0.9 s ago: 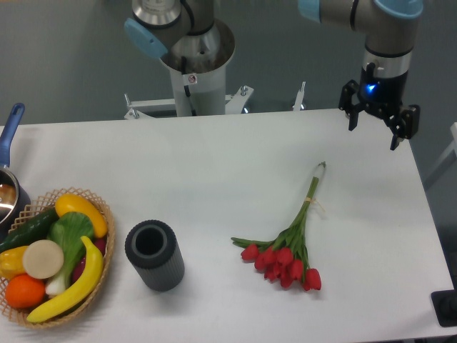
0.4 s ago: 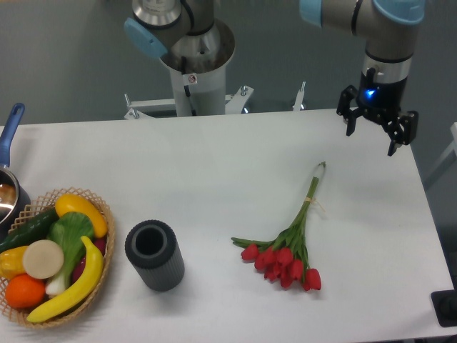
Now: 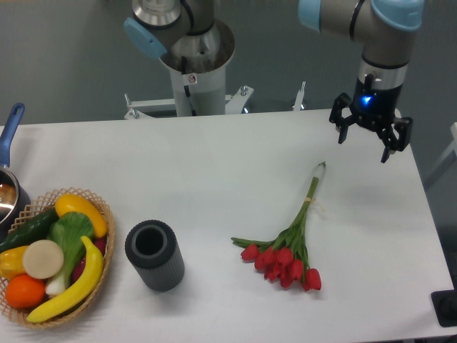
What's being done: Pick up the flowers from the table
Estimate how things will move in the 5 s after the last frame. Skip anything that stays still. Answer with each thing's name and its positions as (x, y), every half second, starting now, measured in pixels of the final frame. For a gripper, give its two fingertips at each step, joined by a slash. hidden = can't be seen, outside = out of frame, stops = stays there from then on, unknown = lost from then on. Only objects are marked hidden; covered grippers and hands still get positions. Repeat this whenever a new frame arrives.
gripper: (382, 160)/(343, 142) (362, 173)/(324, 156) (348, 194)/(311, 179) (323, 208)/(288, 193) (316, 220)/(282, 204) (313, 225)/(279, 208) (310, 226)/(279, 210) (306, 227)/(282, 215) (302, 226)/(286, 218) (301, 224)/(290, 219) (306, 221)/(295, 216)

